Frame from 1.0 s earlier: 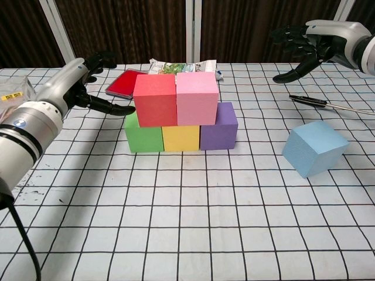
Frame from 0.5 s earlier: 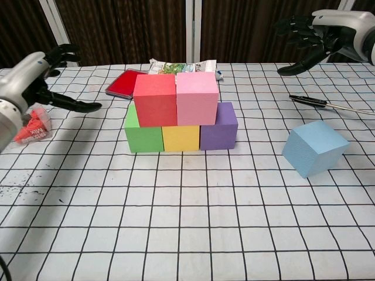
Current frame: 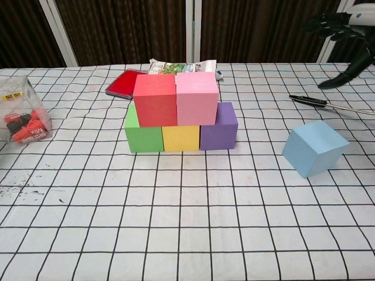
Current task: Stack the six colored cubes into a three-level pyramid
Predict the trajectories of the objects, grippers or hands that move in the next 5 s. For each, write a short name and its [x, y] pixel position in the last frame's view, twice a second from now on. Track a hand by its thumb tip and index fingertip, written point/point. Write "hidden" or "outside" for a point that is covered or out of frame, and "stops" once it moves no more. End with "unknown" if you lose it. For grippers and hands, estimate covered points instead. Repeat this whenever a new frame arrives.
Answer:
light blue cube: [315, 149] [315, 149] [315, 149] [300, 115] [252, 34] [195, 36] [190, 48] [180, 53] [171, 53] [170, 48] [172, 52]
right robot hand: [319, 87]/[302, 26] [341, 142]/[311, 82] [329, 158]/[308, 120] [310, 125]/[296, 92] [261, 42]/[251, 12] [196, 39]/[195, 14] [187, 52]/[191, 28] [177, 58]/[183, 33] [168, 58]/[177, 33] [167, 53]/[178, 29] [168, 55]/[180, 33]

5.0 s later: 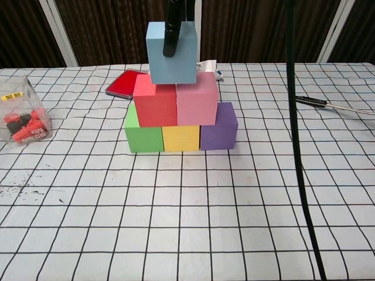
light blue cube: [172, 53] [171, 60] [171, 62] stops
right robot hand: [168, 56]/[180, 33] [167, 63]/[180, 39] [167, 66]/[181, 42] [167, 67]/[180, 43] [166, 66]/[179, 42] [166, 66]/[179, 42] [166, 67]/[179, 42] [166, 69]/[179, 43] [165, 70]/[179, 44] [169, 73]/[179, 39] [179, 60]/[185, 25]

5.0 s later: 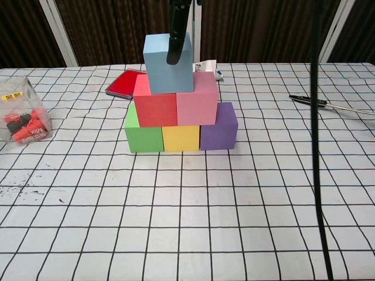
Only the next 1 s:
right robot hand: [172, 64]/[179, 26] [282, 8]/[280, 0] outside

